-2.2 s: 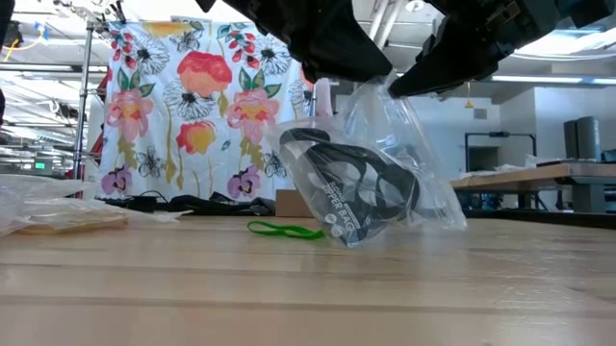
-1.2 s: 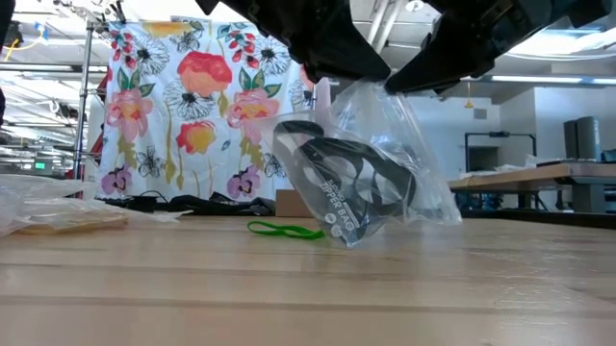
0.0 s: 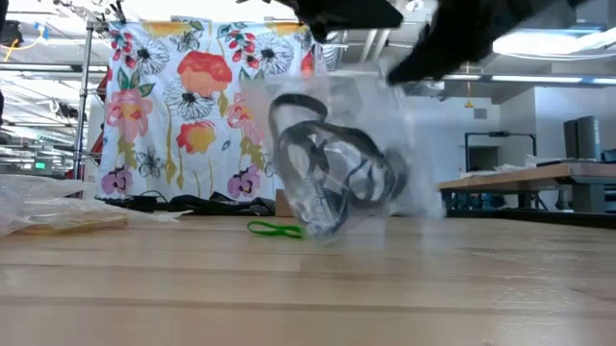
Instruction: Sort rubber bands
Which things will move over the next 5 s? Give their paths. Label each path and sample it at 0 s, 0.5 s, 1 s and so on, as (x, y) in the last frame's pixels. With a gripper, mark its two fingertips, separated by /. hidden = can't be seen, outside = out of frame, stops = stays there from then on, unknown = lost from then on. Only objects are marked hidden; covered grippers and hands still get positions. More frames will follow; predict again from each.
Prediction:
clear zipper bag with black rubber bands: (345, 149) (369, 152) (391, 169) (418, 166) (424, 179) (421, 180) (404, 177) (385, 175) (377, 172) (368, 164) (362, 154)
robot's left gripper: (398, 19)/(398, 19) outside (325, 74)/(325, 74) (323, 52)/(323, 52) (331, 88)/(335, 78) (350, 97)/(357, 79) (352, 102)/(361, 80) (356, 98)/(358, 95) (359, 91)/(359, 91) (338, 101)/(338, 101) (339, 23)/(339, 23)
robot's right gripper: (389, 79)/(388, 80) (397, 7)/(396, 8) (389, 109)/(388, 110) (396, 82)/(395, 83) (381, 102)/(380, 103) (383, 99)/(381, 100) (372, 97)/(371, 98) (369, 96)/(368, 97) (365, 92)/(361, 96) (378, 80)/(374, 83) outside

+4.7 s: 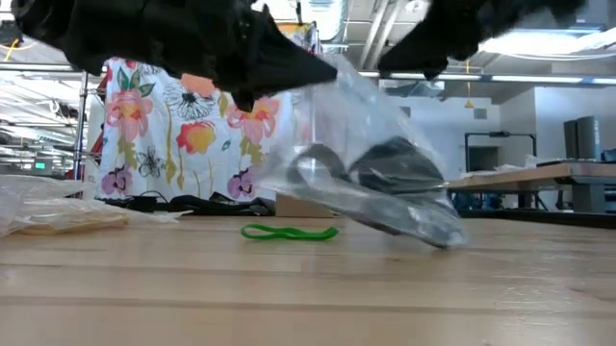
clear zipper bag with black rubber bands: (364, 161) (361, 149) (359, 138) (356, 127) (351, 136) (363, 145) (372, 145) stops
robot's left gripper: (335, 71)/(335, 71) (341, 36)/(341, 36) (338, 38)/(338, 38) (338, 38)/(338, 38) (339, 48)/(339, 48) (328, 76)/(333, 61) (320, 56)/(319, 27) (327, 57)/(330, 32) (326, 64)/(332, 44) (328, 58)/(328, 56) (327, 59)/(327, 59)
robot's right gripper: (380, 62)/(378, 67) outside (340, 13)/(336, 23) (350, 40)/(346, 49) (346, 57)/(346, 57) (352, 68)/(352, 68) (349, 74)/(349, 74) (347, 73)/(347, 73) (346, 76)/(346, 76) (346, 77)/(346, 77) (341, 65)/(340, 69)

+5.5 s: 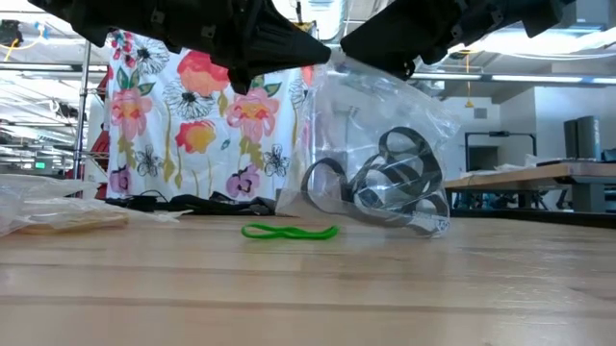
robot's left gripper: (328, 55)/(328, 55) (332, 46)/(332, 46) (333, 46)/(333, 46) (333, 45)/(333, 45) (332, 43)/(332, 43) (332, 42)/(332, 42) (334, 34)/(334, 34) (318, 83)/(324, 73) (323, 76)/(333, 53) stops
robot's right gripper: (340, 50)/(334, 67) (335, 40)/(331, 55) (333, 43)/(330, 52) (332, 48)/(331, 49) (334, 54)/(333, 55) (337, 60)/(336, 61) (340, 72)/(339, 73) (339, 69)/(338, 70) (336, 63)/(336, 64) (334, 56)/(334, 57) (332, 50)/(331, 51)

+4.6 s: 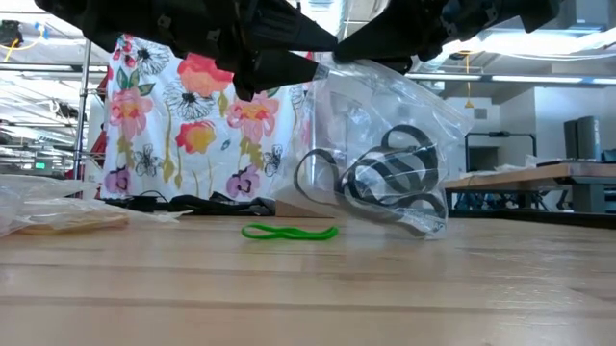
clear zipper bag with black rubber bands: (372, 147) (367, 144) (364, 142) (356, 145) (370, 158) (380, 162) (371, 157) (367, 155) (368, 156) (364, 154) (338, 140)
robot's left gripper: (328, 73)/(336, 48) (327, 75)/(334, 53) (332, 64)/(332, 63) (331, 56)/(331, 56) (331, 55)/(331, 55) (326, 66)/(327, 63) (326, 71)/(334, 47) (350, 90)/(360, 66) (351, 96)/(361, 76) (355, 89)/(355, 88) (348, 57)/(348, 57)
robot's right gripper: (334, 55)/(333, 57) (332, 49)/(331, 51) (331, 47)/(331, 49) (336, 57)/(336, 58) (341, 69)/(341, 70) (344, 75)/(343, 76) (342, 72)/(342, 74) (339, 65)/(338, 66) stops

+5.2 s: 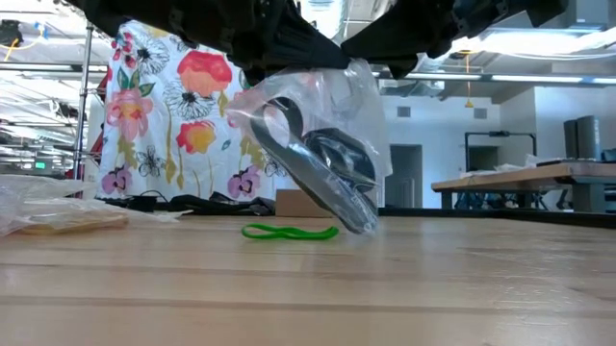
clear zipper bag with black rubber bands: (323, 133) (315, 133) (311, 118) (308, 122) (321, 139) (326, 139) (327, 138) (326, 137) (322, 134) (319, 131) (319, 131)
green rubber band: (289, 232) (289, 232) (272, 231) (263, 231) (267, 235) (267, 235) (268, 235) (269, 235) (274, 235) (283, 235) (283, 235)
robot's left gripper: (348, 55)/(348, 55) (349, 51)/(349, 51) (354, 30)/(354, 30) (350, 43)/(354, 36) (361, 48)/(372, 32) (362, 48)/(370, 38) (364, 42)/(368, 36) (366, 40)/(366, 40) (357, 8)/(357, 8) (356, 2)/(356, 1) (355, 11)/outside
robot's right gripper: (343, 67)/(342, 68) (348, 75)/(348, 76) (363, 59)/(362, 60) (360, 61)/(359, 63) (359, 60)/(358, 61) (363, 61)/(362, 62) (361, 59)/(361, 60) (361, 58)/(360, 59) (359, 51)/(358, 52) (364, 65)/(363, 66) (363, 64)/(363, 65)

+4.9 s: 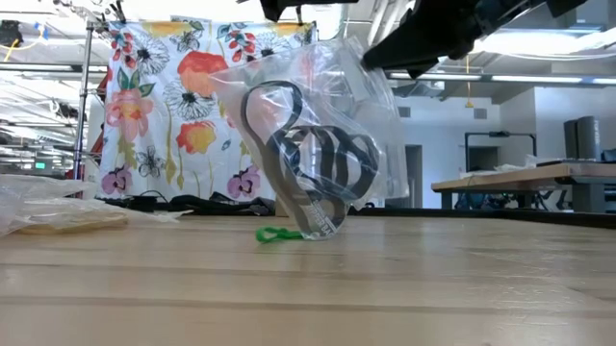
robot's left gripper: outside (358, 30)/(366, 4) (364, 60)/(373, 39) (356, 49)/(365, 29) (353, 52)/(361, 31) (355, 48)/(359, 37) (359, 24)/(359, 24) outside outside (355, 63)/(368, 49) (362, 54)/(374, 38)

